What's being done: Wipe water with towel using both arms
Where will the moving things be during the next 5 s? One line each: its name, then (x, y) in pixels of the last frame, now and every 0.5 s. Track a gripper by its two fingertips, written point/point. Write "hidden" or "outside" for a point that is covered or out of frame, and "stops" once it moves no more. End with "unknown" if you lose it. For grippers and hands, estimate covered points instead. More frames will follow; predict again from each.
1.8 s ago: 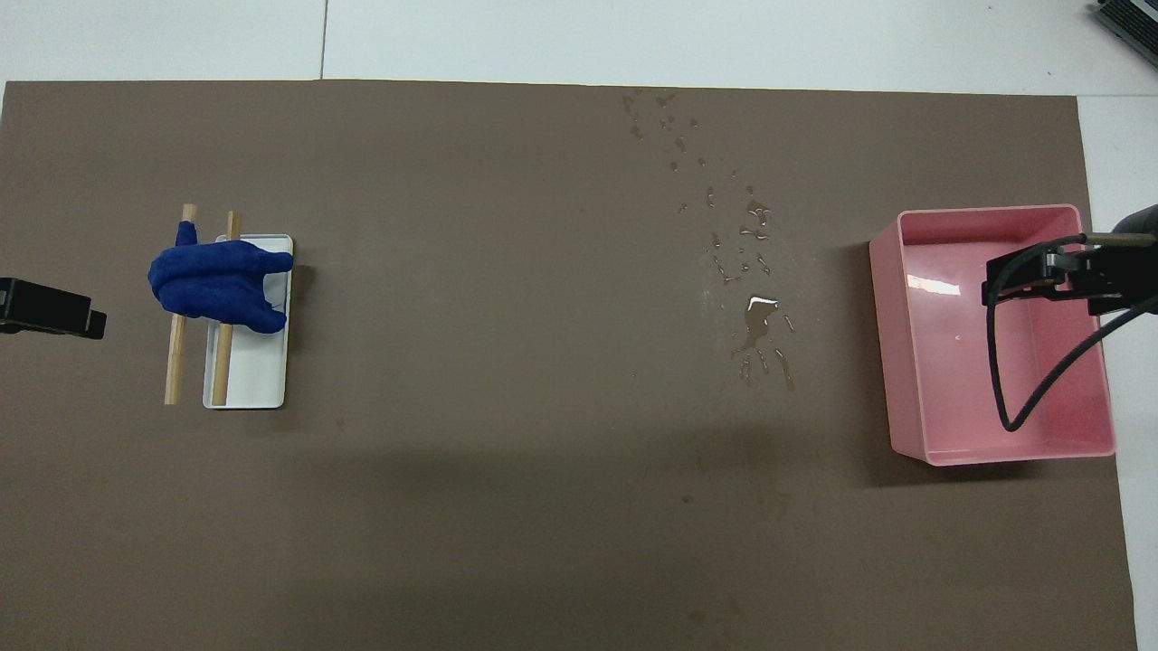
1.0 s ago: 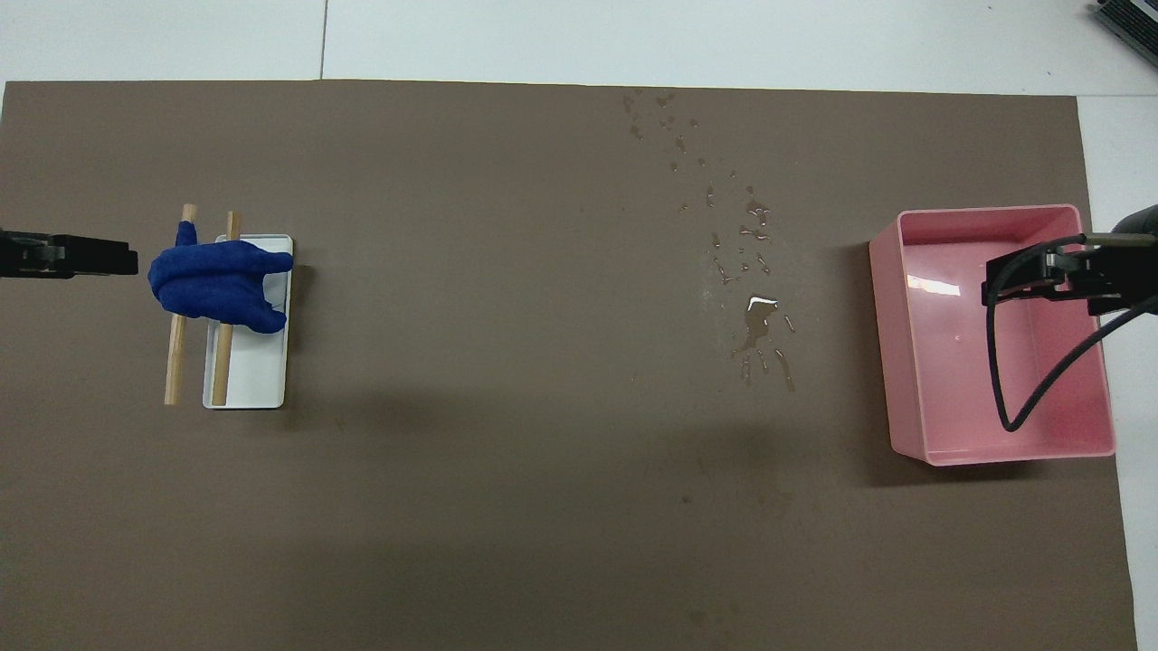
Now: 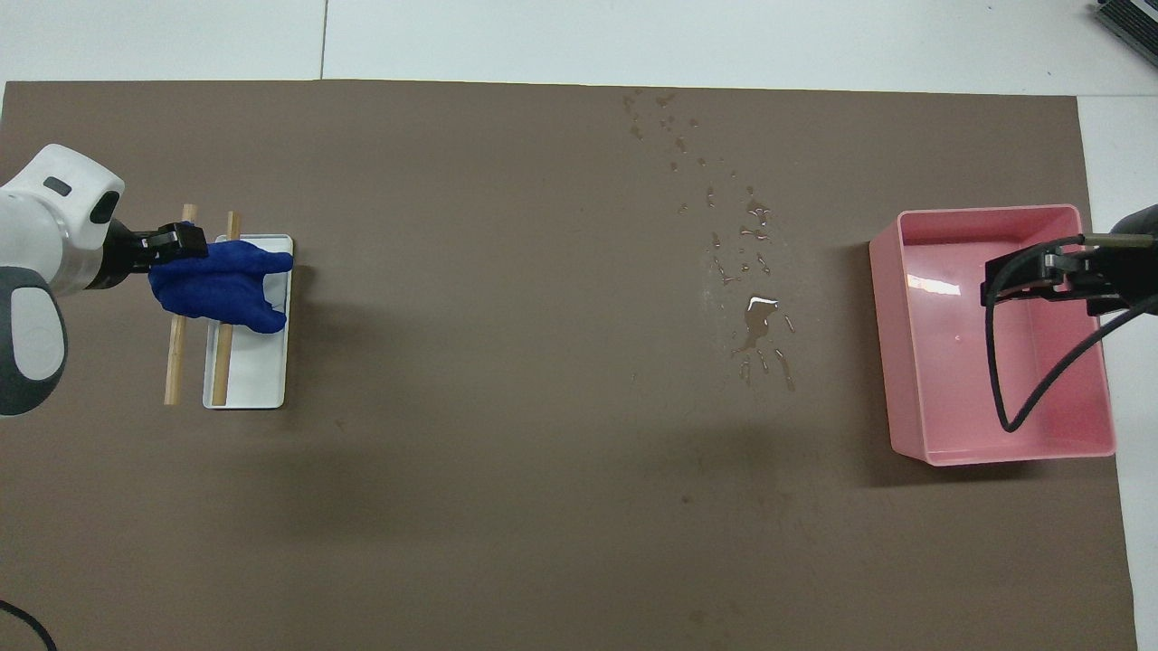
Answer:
blue towel: (217, 280) (219, 280) (214, 277) (228, 256) (310, 266) (392, 276) (455, 281) (502, 283) (548, 296) (553, 286) (652, 251)
robot's left gripper: (199, 247)/(142, 262) (178, 253)/(161, 257) (160, 247)/(149, 251) (286, 225)/(276, 234) (370, 235)/(362, 247) (370, 235)/(362, 247) (436, 229)/(431, 242) (501, 250)/(496, 264) (517, 248)/(514, 263) (514, 227)/(507, 264) (445, 188)/(406, 270)
robot's right gripper: (1088, 305)/(987, 296) (1088, 305)/(987, 296) (1082, 305)/(981, 297) (999, 323)/(909, 283) (853, 323)/(804, 232) (721, 310)/(706, 208) (592, 310)/(591, 214) (506, 336)/(511, 248) (515, 305)/(518, 256) (536, 280)/(535, 264) (599, 266)/(594, 251)

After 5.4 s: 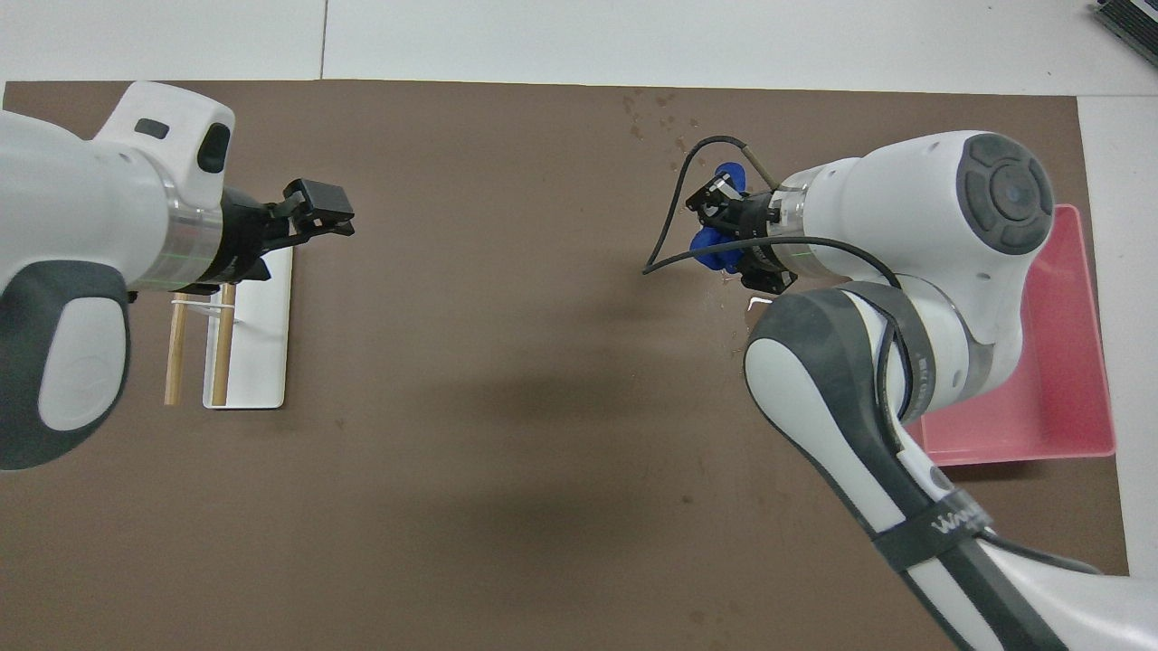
blue towel: (729, 224) (761, 226) (760, 206) (720, 161) (714, 171) (717, 193) (736, 230) (749, 273) (779, 337) (815, 388) (853, 399)
robot's left gripper: (346, 220)/(272, 265) (148, 280)/(56, 285) (93, 293)/outside (99, 316)/outside stops
robot's right gripper: (706, 249)/(698, 238) (755, 253)/(747, 244) (739, 203)/(732, 196) (694, 179)/(687, 172) (691, 198)/(684, 192) (695, 240)/(688, 233) (731, 282)/(725, 274) (743, 341)/(736, 333) (782, 389)/(775, 381) (815, 445)/(807, 438) (840, 450)/(830, 441)

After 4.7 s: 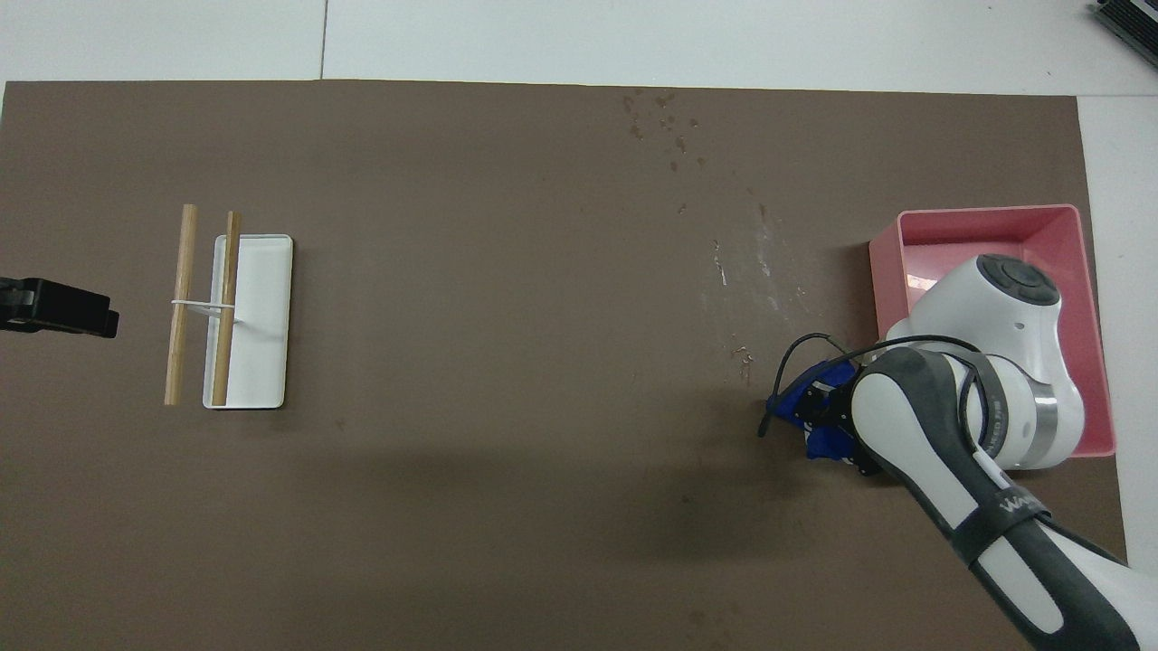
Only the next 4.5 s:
blue towel: (825, 407) (871, 393) (978, 351) (999, 383) (985, 386) (957, 383) stops
robot's right gripper: (822, 456)/(813, 448) (859, 430)/(848, 421) (967, 384)/(956, 376) (999, 419)/(990, 412) (989, 418)/(973, 406) (1049, 393)/(984, 356) (1115, 350)/(1021, 324) (1076, 310)/(972, 297) (1070, 311)/(966, 298) (1067, 312)/(964, 300)

